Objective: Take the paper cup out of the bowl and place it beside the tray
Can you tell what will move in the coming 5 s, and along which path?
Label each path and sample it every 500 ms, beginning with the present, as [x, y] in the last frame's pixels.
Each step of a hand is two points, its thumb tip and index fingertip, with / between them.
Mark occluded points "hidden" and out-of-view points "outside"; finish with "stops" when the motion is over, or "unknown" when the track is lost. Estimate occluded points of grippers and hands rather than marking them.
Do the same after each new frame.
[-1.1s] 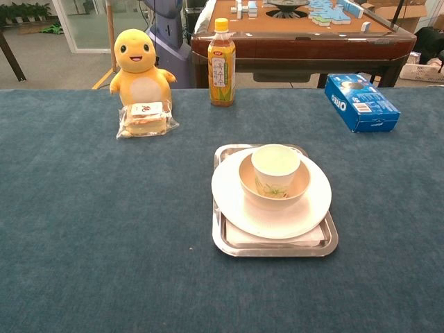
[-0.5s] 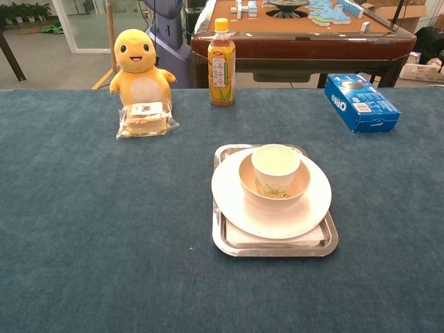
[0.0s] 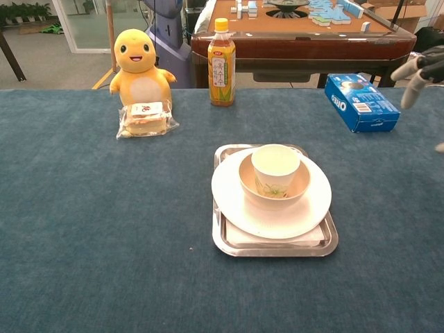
white paper cup with green print: [275, 172] [275, 172] [275, 172] [275, 172] [275, 172] [275, 172] [276, 172] [281, 170] [287, 166] [290, 140] [316, 121]
robot hand: [436, 148]/[405, 106] [352, 131]/[331, 109] [321, 161]/[294, 128] [312, 181]/[293, 153] [301, 182]/[288, 159] [297, 184]/[290, 165] [293, 183]/[295, 169] [291, 181]/[297, 169] [287, 175]/[297, 163] [288, 149]/[300, 136] [313, 130]/[327, 117]

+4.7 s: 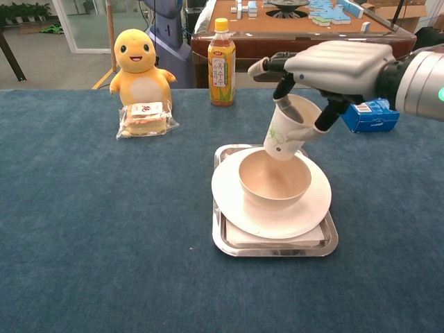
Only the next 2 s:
white paper cup with green print: [291, 127] [332, 117] [346, 149] [359, 176] [361, 180]
robot hand: [289, 135]/[302, 122] [329, 126]/[343, 113] [344, 157]/[356, 145] [361, 180]/[364, 164] [379, 173]/[355, 142]

